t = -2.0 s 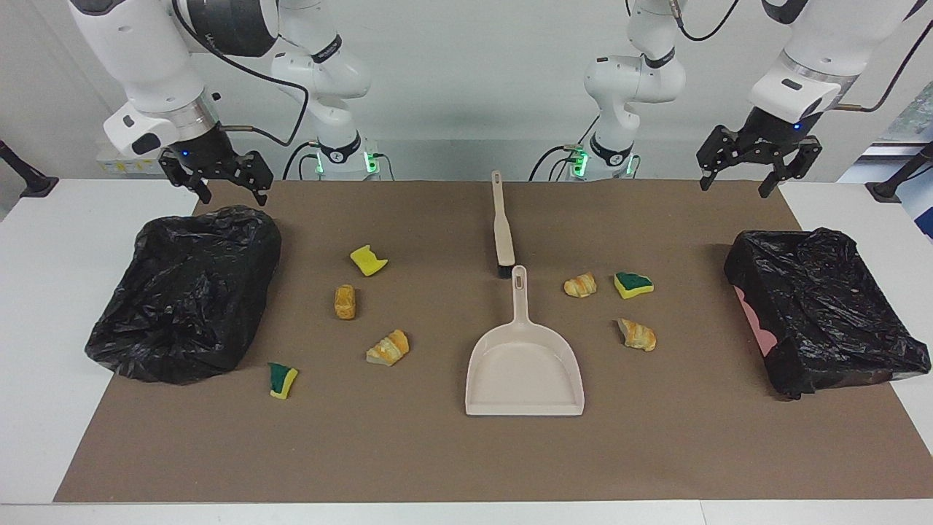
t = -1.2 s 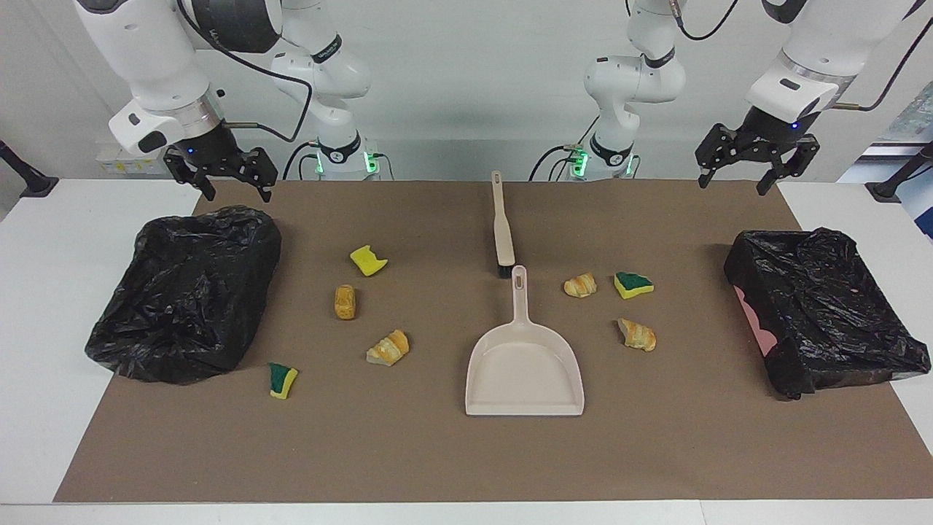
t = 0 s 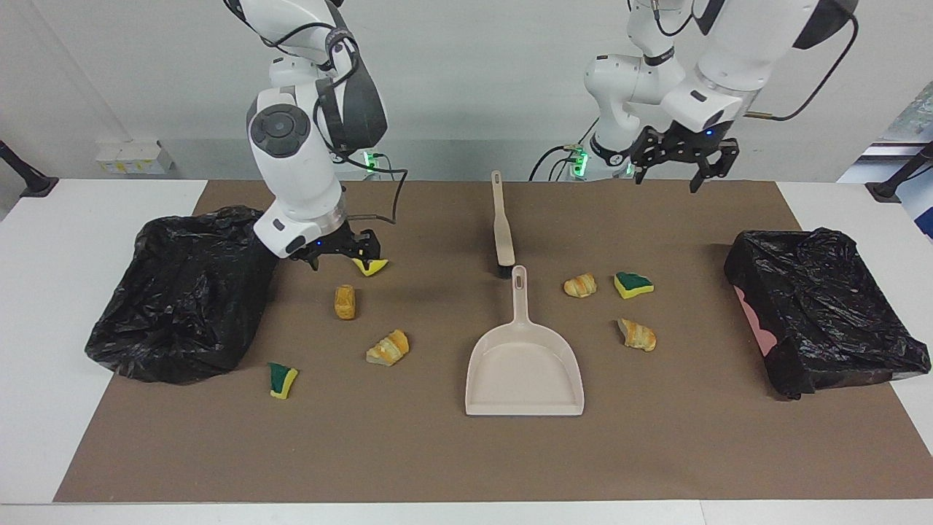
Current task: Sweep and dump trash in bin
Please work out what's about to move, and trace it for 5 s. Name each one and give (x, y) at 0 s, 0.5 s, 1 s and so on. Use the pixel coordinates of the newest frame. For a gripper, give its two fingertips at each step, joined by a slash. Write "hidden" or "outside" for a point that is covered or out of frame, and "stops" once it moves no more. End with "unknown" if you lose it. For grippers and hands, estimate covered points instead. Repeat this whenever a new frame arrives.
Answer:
beige dustpan: (523, 362) (523, 362) (523, 362) (523, 362) (523, 362) (517, 366) (498, 373) (478, 366) (485, 343) (484, 309) (474, 292)
beige hand brush: (501, 227) (501, 227) hidden hidden hidden hidden (540, 229) (601, 243) (645, 253) (666, 254) (634, 255)
robot's left gripper: (642, 181)/(692, 188) (558, 183)/(601, 190) (513, 187)/(552, 193) (490, 193)/(525, 196) (488, 198)/(510, 199) (495, 199)/(505, 200) (528, 198)/(538, 197) (583, 209)/(593, 207) (634, 222)/(644, 218) (637, 220)/(646, 216) (610, 223)/(619, 220)
robot's right gripper: (317, 266)/(364, 266) (374, 288)/(418, 288) (438, 293)/(480, 299) (485, 301)/(527, 304) (496, 298)/(537, 299) (508, 301)/(524, 301) (497, 306)/(511, 307) (451, 300)/(466, 297) (431, 289)/(442, 279) (410, 288)/(413, 275) (418, 288)/(418, 276)

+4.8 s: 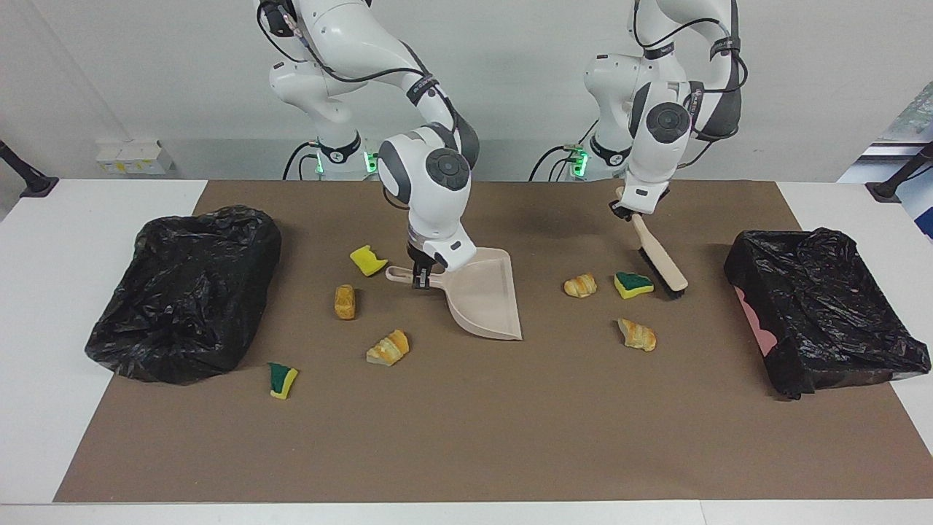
beige hand brush: (655, 251) (604, 261) (563, 268) (518, 263) (559, 286) (621, 309) (631, 307) (623, 299) (556, 274) (531, 265) (552, 269)
small golden croissant: (580, 286) (562, 285) (519, 279) (490, 271) (484, 279) (486, 279) (488, 271) (491, 266) (497, 269) stops
green and yellow sponge piece: (633, 284) (592, 285) (547, 290) (500, 289) (528, 304) (542, 303) (542, 303) (534, 303) (497, 301) (484, 300) (478, 306)
striped croissant piece: (637, 335) (637, 335) (637, 335) (637, 335) (637, 335) (635, 335) (621, 329) (597, 317) (537, 284) (513, 273) (524, 281)
robot's left gripper: (627, 219)/(637, 215) (578, 230)/(587, 228) (528, 232)/(538, 232) (496, 231)/(506, 231) (545, 245)/(555, 245) (624, 268)/(635, 268) (668, 268)/(680, 270) (625, 258)/(636, 261) (556, 235)/(566, 238) (534, 228)/(544, 230) (547, 234)/(557, 232)

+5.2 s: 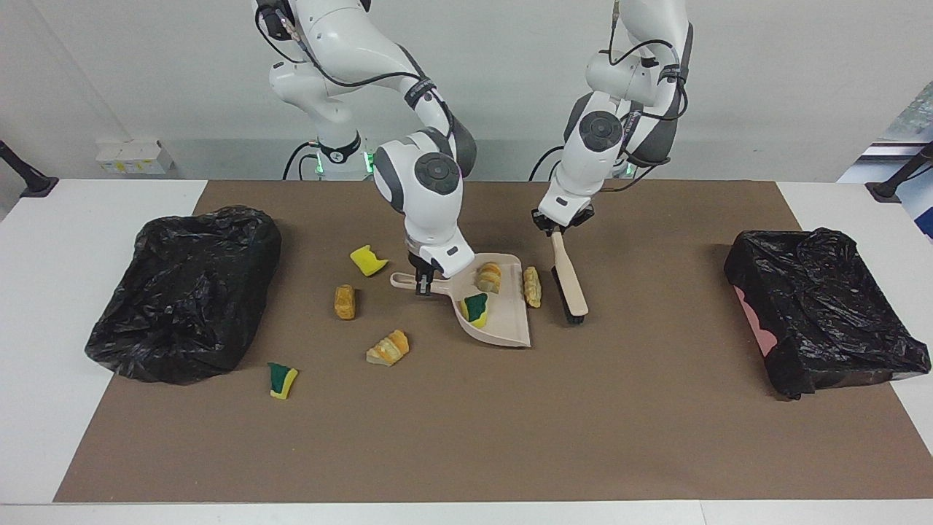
beige dustpan: (481, 299) (472, 292) (463, 294) (455, 295) (437, 296) (388, 301) (335, 305) (284, 302) (147, 251) (135, 243) (132, 226)
beige hand brush: (567, 273) (538, 268) (504, 263) (511, 262) (515, 232) (511, 215) (507, 209) stops
small golden croissant: (488, 277) (476, 271) (465, 272) (459, 272) (441, 272) (396, 276) (349, 279) (305, 278) (186, 232) (182, 230) (204, 246)
green and yellow sponge piece: (474, 309) (465, 303) (455, 306) (447, 308) (429, 311) (380, 317) (327, 322) (274, 320) (135, 263) (135, 256) (187, 273)
striped croissant piece: (532, 287) (512, 287) (481, 290) (474, 291) (458, 293) (412, 297) (362, 302) (312, 301) (177, 256) (177, 254) (232, 262)
robot's left gripper: (545, 232)/(555, 231) (523, 227)/(533, 227) (486, 226)/(496, 227) (499, 227)/(509, 227) (507, 194)/(517, 194) (496, 178)/(505, 178) (495, 179)/(505, 178) (480, 199)/(515, 199) (523, 248)/(564, 250) (625, 231)/(674, 237) (691, 189)/(745, 192)
robot's right gripper: (415, 298)/(416, 286) (415, 289)/(415, 277) (404, 293)/(405, 281) (393, 299)/(394, 286) (378, 303)/(378, 290) (320, 309)/(321, 296) (252, 307)/(256, 293) (146, 277)/(154, 263) (48, 217)/(59, 204) (53, 199)/(64, 186) (24, 165)/(37, 154)

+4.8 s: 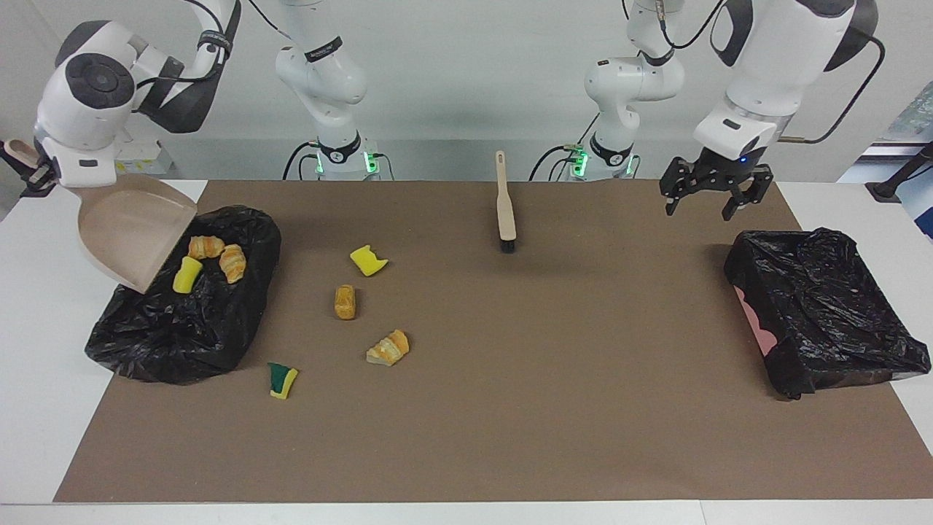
beige dustpan: (127, 226) (139, 226) (211, 243) (312, 285) (395, 316) (457, 335) (496, 347) (506, 352) stops
robot's left gripper: (675, 210)/(727, 214) (703, 180)/(757, 183) (703, 179)/(757, 181) (703, 178)/(757, 180) (709, 179)/(763, 180) (709, 179)/(763, 180) (709, 179)/(763, 180) (709, 179)/(763, 180) (698, 177)/(752, 180) (660, 189)/(715, 196) (551, 239)/(598, 252)
robot's right gripper: (41, 179)/(54, 167) (49, 177)/(63, 166) (146, 214)/(156, 202) (260, 246)/(270, 236) (344, 262)/(357, 255) (425, 270)/(439, 267) (490, 287)/(504, 286) (480, 294)/(516, 293) (482, 250)/(523, 247) (482, 202)/(518, 201) (486, 190)/(515, 189)

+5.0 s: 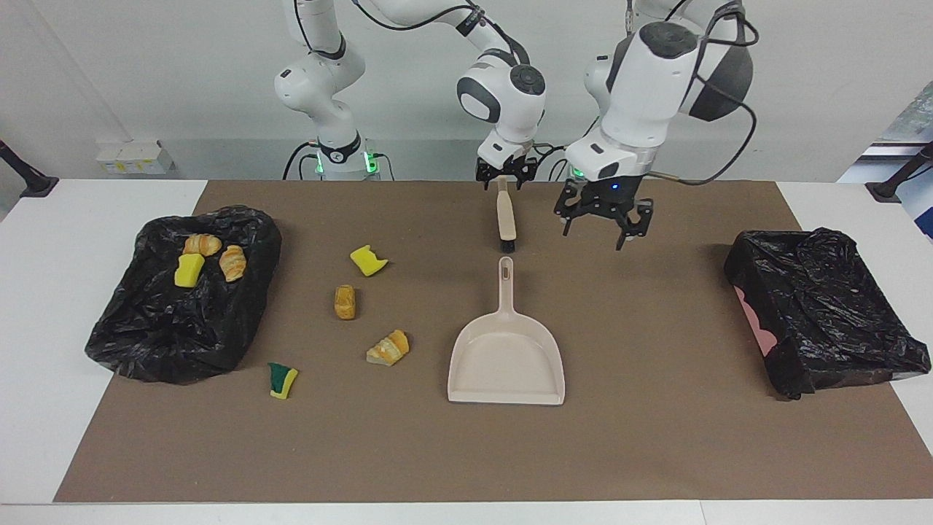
beige dustpan: (506, 353) (506, 353) (506, 353) (506, 353) (503, 355) (512, 353) (526, 340) (518, 317) (508, 306) (499, 297) (498, 295)
beige hand brush: (504, 204) hidden (504, 204) (488, 213) (444, 229) (395, 231) (365, 224) (378, 245) (397, 263) (433, 268) (425, 277)
yellow sponge piece: (367, 261) (367, 261) (367, 261) (367, 261) (367, 261) (367, 261) (369, 262) (386, 273) (411, 288) (464, 285) (503, 281)
robot's left gripper: (560, 236)/(608, 249) (484, 271)/(525, 281) (486, 278)/(525, 287) (488, 278)/(526, 287) (495, 283)/(520, 287) (508, 287)/(522, 289) (562, 272)/(575, 278) (574, 269)/(582, 279) (558, 263)/(564, 273) stops
robot's right gripper: (486, 189)/(516, 189) (487, 187)/(511, 186) (498, 181)/(507, 180) (489, 188)/(498, 189) (456, 206)/(465, 210) (409, 203)/(418, 208) (381, 191)/(389, 197) (397, 215)/(405, 219) (413, 235)/(423, 237) (445, 234)/(455, 232) (410, 242)/(421, 240)

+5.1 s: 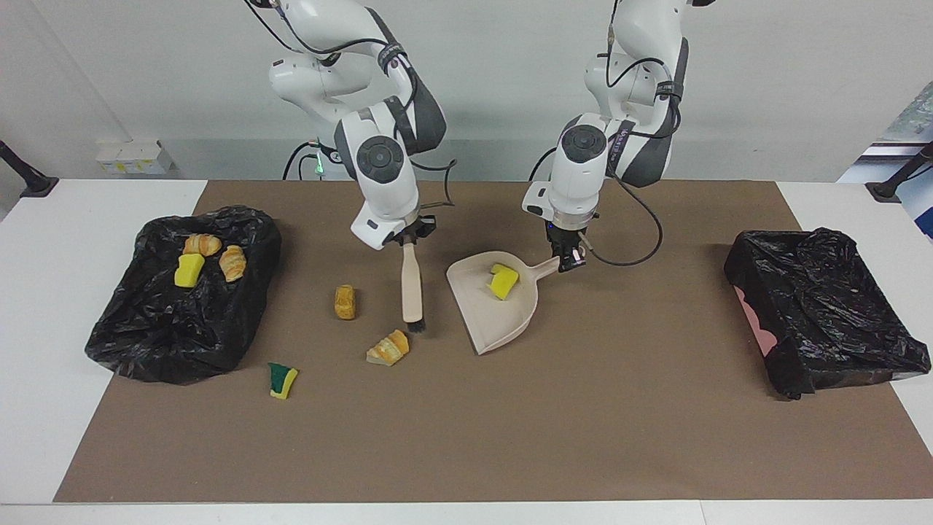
beige hand brush: (411, 281) (357, 283) (319, 275) (398, 277) (446, 277) (386, 302) (290, 330) (262, 339) (265, 346) (369, 332) (462, 302)
yellow sponge piece: (503, 281) (503, 281) (503, 281) (505, 281) (507, 282) (509, 284) (509, 286) (509, 286) (509, 286) (513, 289) (526, 292)
brown bread roll: (345, 302) (345, 302) (345, 302) (422, 299) (471, 296) (482, 297) (484, 299) (484, 299) (484, 299) (489, 302) (508, 298)
orange and cream bread piece: (388, 349) (388, 349) (388, 349) (392, 350) (394, 350) (394, 350) (394, 350) (394, 350) (394, 350) (429, 331) (481, 296)
green and yellow sponge piece: (283, 381) (283, 381) (283, 381) (283, 381) (283, 381) (283, 381) (283, 381) (283, 381) (285, 383) (389, 361) (487, 333)
robot's right gripper: (390, 244)/(401, 243) (318, 233)/(329, 235) (345, 247)/(355, 248) (412, 249)/(422, 248) (446, 238)/(456, 236) (377, 263)/(388, 262) (290, 287)/(302, 288) (263, 301)/(275, 303) (312, 304)/(323, 305) (374, 293)/(385, 291) (454, 268)/(463, 264)

